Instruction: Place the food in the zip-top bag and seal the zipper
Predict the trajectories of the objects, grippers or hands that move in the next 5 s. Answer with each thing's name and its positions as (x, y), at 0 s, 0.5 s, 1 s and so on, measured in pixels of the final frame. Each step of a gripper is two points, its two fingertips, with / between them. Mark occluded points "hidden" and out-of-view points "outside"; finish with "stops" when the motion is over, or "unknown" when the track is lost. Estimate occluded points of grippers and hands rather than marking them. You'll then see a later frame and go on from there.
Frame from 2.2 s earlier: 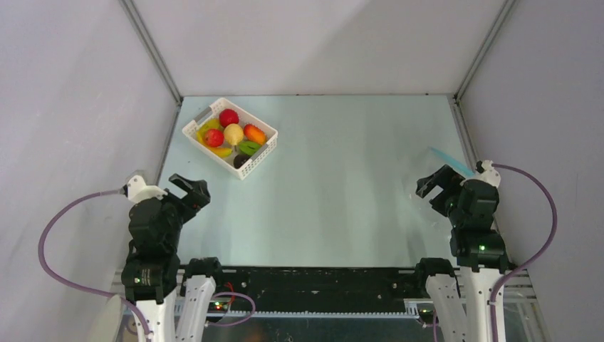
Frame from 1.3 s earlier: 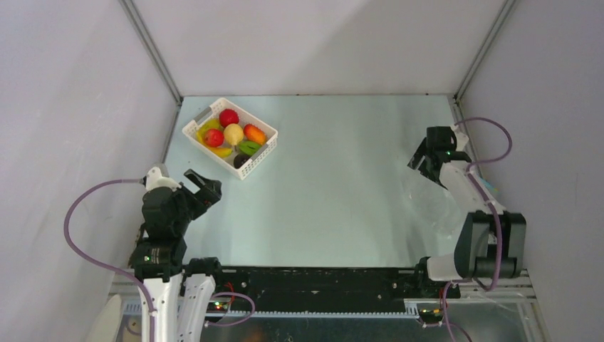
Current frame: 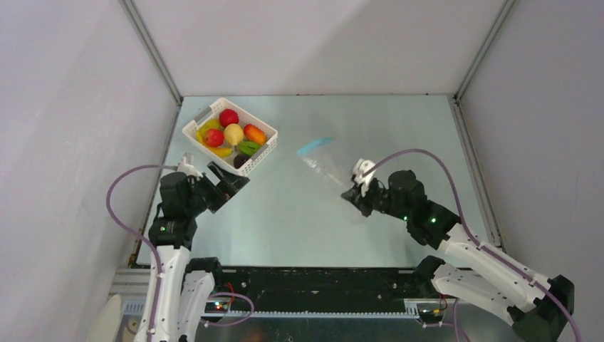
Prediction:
clear zip-top bag with blue zipper: (336, 173) (305, 199) (298, 207) (296, 209) (295, 208) (285, 192) (283, 181) (305, 197) (315, 201) (323, 198) (330, 198)
robot's left gripper: (232, 193)/(247, 179) (254, 200)/(264, 180) (249, 202)/(256, 179) (253, 201)/(260, 179) (264, 185)/(264, 185) (264, 149)/(264, 149) (296, 154)/(296, 154) (319, 166)/(319, 166) (334, 170)/(334, 170) (333, 169)/(333, 169) (324, 174)/(335, 176)
robot's right gripper: (342, 195)/(342, 195) (313, 224)/(313, 224) (312, 227)/(312, 227) (311, 229)/(311, 229) (311, 227)/(311, 227) (316, 223)/(332, 194) (342, 187)/(366, 182) (334, 190)/(356, 194) (337, 189)/(360, 193) (341, 198)/(356, 200) (343, 197)/(343, 197)

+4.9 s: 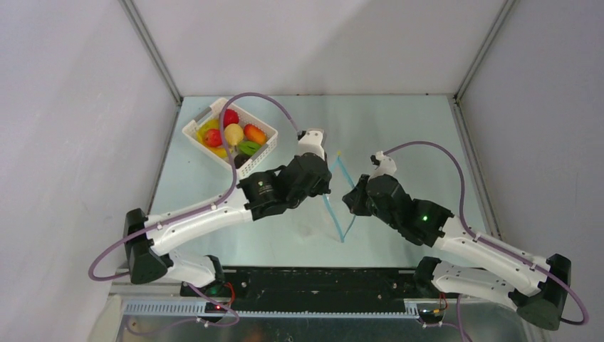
clear zip-top bag with blue zipper: (329, 198) (334, 195) (337, 190) (341, 189) (343, 184) (375, 167) (386, 164) (360, 173) (353, 175) stops
robot's left gripper: (328, 174)/(331, 175) (324, 184)/(340, 187) (302, 185)/(303, 185) (295, 185)/(296, 185) (294, 178)/(324, 180) (275, 161)/(305, 162) (238, 160)/(265, 149) (224, 150)/(248, 137) (223, 137)/(244, 126) (225, 139)/(244, 127) (231, 139)/(244, 128)
robot's right gripper: (344, 197)/(344, 197) (341, 193)/(341, 193) (355, 191)/(355, 191) (363, 192)/(363, 192) (350, 192)/(350, 192) (377, 167)/(377, 167) (388, 163)/(388, 163) (354, 168)/(354, 168) (345, 171)/(345, 171) stops

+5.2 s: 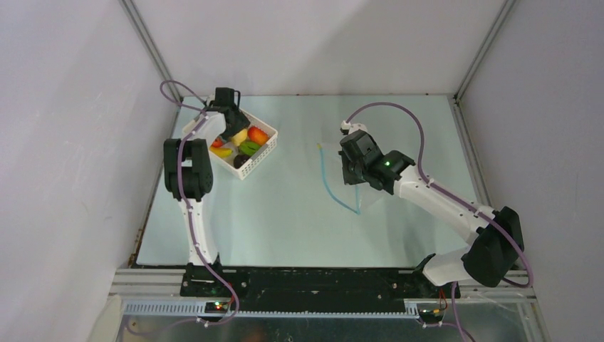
clear zip-top bag with blue zipper: (353, 180) (354, 179) (350, 182) (346, 185) (342, 189) (339, 186) (338, 186) (340, 188) (341, 189) (346, 181) (354, 181)
yellow pear: (238, 135) (233, 132) (265, 145) (297, 158) (329, 171) (327, 169) (326, 176) (323, 192) (314, 212) (274, 223) hidden
red apple: (214, 138) (218, 140) (222, 142) (226, 144) stops
robot's left gripper: (231, 139)/(245, 128) (225, 135)/(239, 123) (254, 154)/(270, 144) (296, 167)/(311, 163) (322, 172)/(338, 169) (322, 173)/(336, 167) (317, 179)/(334, 172) (312, 186)/(337, 179) (310, 186)/(335, 180) (311, 185)/(336, 179) (239, 209)/(262, 194)
robot's right gripper: (347, 175)/(347, 175) (347, 174)/(347, 174) (345, 181)/(345, 181) (335, 189)/(335, 189) (337, 185)/(337, 185) (338, 180)/(338, 180) (339, 181)/(339, 181) (336, 180)/(336, 180) (336, 179)/(336, 179) (347, 176)/(347, 176) (364, 181)/(364, 181)

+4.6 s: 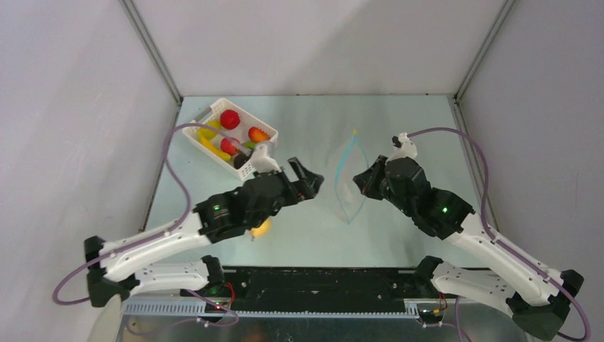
clear zip-top bag with blue zipper: (347, 178) (357, 182) (357, 184) (356, 186) (353, 190) (352, 191) (351, 191) (351, 191) (340, 192) (314, 194) (331, 194)
yellow pear: (260, 226) hidden hidden hidden hidden hidden (162, 203) (167, 200) (206, 172) (261, 159) (309, 155)
robot's left gripper: (297, 184)/(321, 178) (221, 219)/(243, 200) (173, 214)/(182, 187) (165, 228)/(169, 201) (148, 227)/(151, 201) (140, 224)/(142, 198) (151, 217)/(155, 192) (160, 211)/(164, 192) (203, 165)/(212, 151) (258, 154)/(267, 147) (304, 149)/(318, 145)
robot's right gripper: (355, 177)/(355, 177) (361, 182)/(361, 182) (358, 184)/(358, 184) (357, 185)/(357, 185) (353, 187)/(353, 187) (351, 187)/(351, 187) (349, 187)/(349, 187) (348, 187)/(348, 187) (340, 191)/(340, 191) (325, 189)/(325, 189) (342, 192)/(342, 192)

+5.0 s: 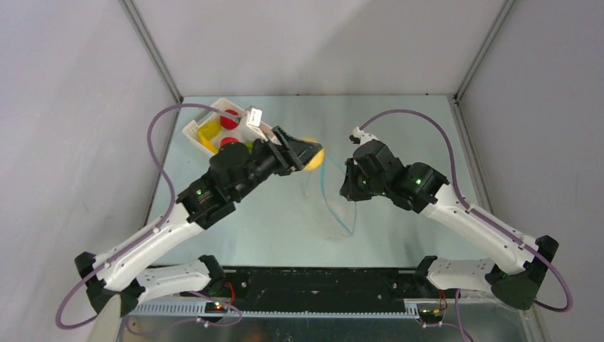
clear zip-top bag with blue zipper: (331, 194) (341, 194) (339, 197) (344, 202) (344, 209) (352, 209) (361, 208) (353, 204) (346, 208) (345, 208) (344, 199)
yellow pear: (311, 155) (325, 160) (327, 178) (329, 187) (332, 190) (328, 202) (324, 216) (315, 219) (303, 219) (317, 198) (332, 198)
robot's left gripper: (304, 149)/(319, 145) (320, 156)/(335, 150) (321, 174)/(337, 167) (319, 182)/(340, 178) (324, 182)/(346, 182) (326, 198)/(347, 205) (320, 209)/(339, 218) (310, 210)/(329, 219) (297, 211)/(317, 219) (311, 184)/(332, 189) (327, 191)/(343, 192)
robot's right gripper: (342, 192)/(342, 192) (336, 192)/(336, 192) (337, 191)/(337, 191) (339, 191)/(339, 191) (340, 198)/(340, 198) (349, 199)/(349, 199) (351, 196)/(351, 196) (354, 194)/(354, 194) (359, 197)/(359, 197) (347, 200)/(347, 200) (348, 193)/(348, 193)

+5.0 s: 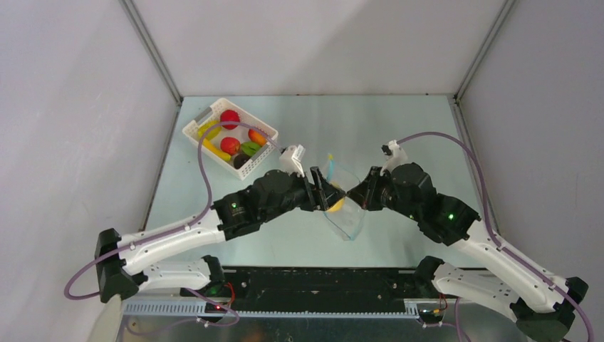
yellow pear: (332, 198) (338, 198) (334, 200) (334, 207) (346, 217) (351, 219) (353, 217) (355, 217) (355, 216) (345, 214) (332, 212)
robot's left gripper: (327, 191)/(343, 192) (334, 190)/(349, 190) (331, 203)/(349, 204) (322, 202)/(347, 204) (337, 203)/(362, 207) (336, 198)/(361, 203) (294, 191)/(319, 192) (312, 213)/(336, 215) (325, 212)/(342, 212) (322, 212)/(322, 212) (312, 194)/(312, 194)
robot's right gripper: (348, 193)/(348, 193) (347, 192)/(347, 192) (343, 185)/(343, 185) (345, 186)/(345, 186) (347, 191)/(347, 191) (348, 192)/(348, 192) (350, 193)/(350, 193) (350, 192)/(350, 192) (350, 191)/(350, 191) (355, 190)/(355, 190) (380, 184)/(380, 184)

